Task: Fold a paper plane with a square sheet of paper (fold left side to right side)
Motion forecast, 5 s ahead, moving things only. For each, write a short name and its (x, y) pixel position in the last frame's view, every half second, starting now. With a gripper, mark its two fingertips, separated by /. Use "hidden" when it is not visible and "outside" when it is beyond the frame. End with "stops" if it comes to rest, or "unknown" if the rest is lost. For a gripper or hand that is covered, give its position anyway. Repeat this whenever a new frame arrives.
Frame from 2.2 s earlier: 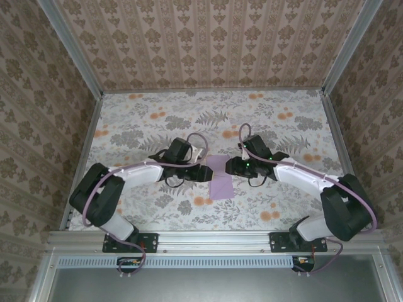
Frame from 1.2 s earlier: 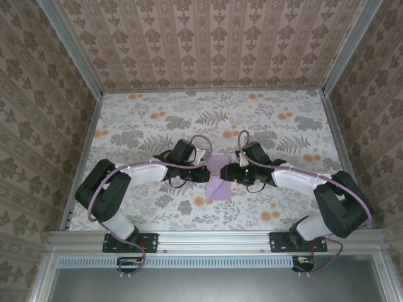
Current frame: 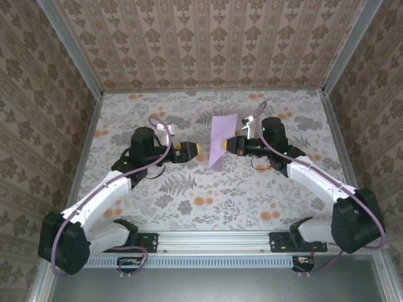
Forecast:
purple paper sheet: (222, 138) (210, 128) (209, 139) (209, 150) (200, 162) (195, 173) (199, 177) (204, 177) stops
robot's left gripper: (187, 148)/(200, 148) (203, 141)/(209, 142) (206, 141)/(207, 141) (206, 152)/(206, 152) (193, 166)/(193, 166) (192, 170)/(192, 170) (203, 179)/(204, 179) (210, 181)/(216, 181) (205, 169)/(220, 168) (184, 175)/(195, 171) (187, 180)/(198, 176)
robot's right gripper: (222, 145)/(222, 145) (212, 138)/(212, 138) (213, 139)/(213, 139) (232, 142)/(239, 142) (270, 154)/(294, 158) (277, 158)/(302, 162) (277, 159)/(302, 164) (269, 163)/(293, 167) (251, 165)/(271, 169) (225, 167)/(229, 167) (214, 162)/(215, 162)

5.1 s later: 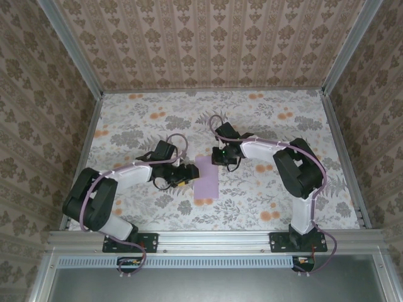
robot's left gripper: (188, 182)/(198, 177) (192, 183)/(202, 179) (196, 183)/(203, 180) (197, 181)/(203, 178) (199, 181)/(199, 181) (199, 182)/(199, 182) (200, 182)/(200, 182) (200, 182)/(200, 182) (200, 183)/(200, 183) (199, 184)/(199, 184) (190, 182)/(196, 179)
robot's right gripper: (214, 162)/(215, 162) (215, 163)/(216, 164) (215, 164)/(216, 164) (215, 164)/(216, 164) (213, 163)/(216, 163) (212, 165)/(224, 162) (204, 203)/(218, 189) (198, 201)/(208, 188) (200, 194)/(201, 193) stops

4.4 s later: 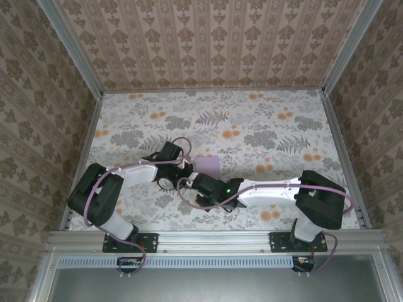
robot's left gripper: (199, 184)/(199, 183) (192, 185)/(198, 182) (195, 172)/(197, 171) (207, 169)/(208, 169) (209, 173)/(210, 173) stops
robot's right gripper: (201, 194)/(201, 194) (200, 194)/(200, 194) (201, 193)/(201, 193) (200, 193)/(200, 193) (201, 192)/(201, 192) (209, 188)/(209, 188) (215, 183)/(215, 183) (218, 182)/(218, 182) stops

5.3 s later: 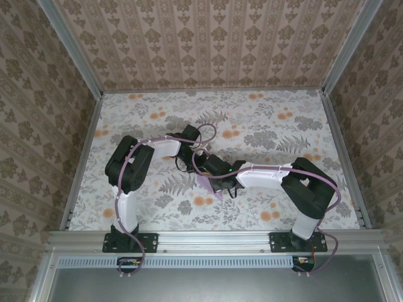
robot's left gripper: (211, 174)/(211, 174) (211, 174)/(211, 174) (211, 174)/(211, 174) (211, 174)/(211, 174) (211, 174)/(211, 174) (211, 174)/(211, 174) (208, 173)/(211, 173) (198, 163)/(199, 163) (205, 175)/(206, 175) (205, 183)/(206, 183) (204, 185)/(204, 185)

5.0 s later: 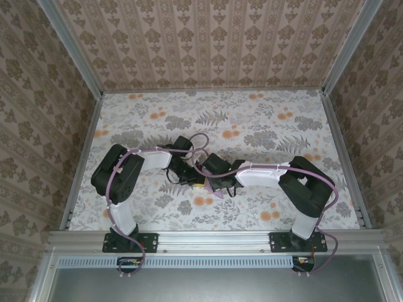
robot's left gripper: (204, 185)/(204, 185) (204, 185)/(204, 185) (204, 185)/(204, 185) (204, 185)/(204, 185) (204, 185)/(204, 185) (204, 185)/(204, 185) (204, 185)/(204, 185) (204, 185)/(204, 185) (203, 184)/(203, 184) (210, 187)/(210, 187) (211, 190)/(211, 190)
robot's right gripper: (217, 180)/(217, 180) (216, 179)/(222, 177) (219, 188)/(220, 188) (214, 191)/(214, 191) (215, 193)/(215, 193) (217, 195)/(217, 195) (221, 200)/(221, 200) (219, 196)/(219, 196) stops

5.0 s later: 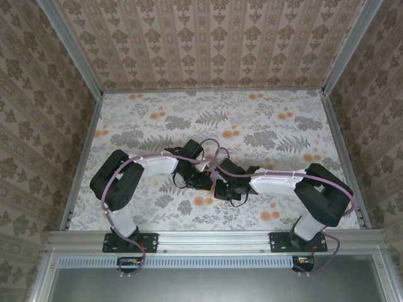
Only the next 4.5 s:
robot's left gripper: (211, 190)/(211, 190) (209, 191)/(209, 191) (209, 190)/(209, 190) (199, 185)/(199, 185) (191, 179)/(192, 179) (184, 173)/(192, 172) (186, 180)/(195, 176) (190, 183)/(199, 179) (200, 176)/(205, 174) (201, 174)/(205, 173)
robot's right gripper: (218, 197)/(218, 197) (218, 197)/(218, 197) (218, 197)/(218, 197) (218, 197)/(219, 197) (218, 197)/(218, 197) (214, 181)/(224, 180) (214, 180)/(217, 179) (216, 177)/(216, 177) (216, 176)/(220, 175) (215, 185)/(225, 181)

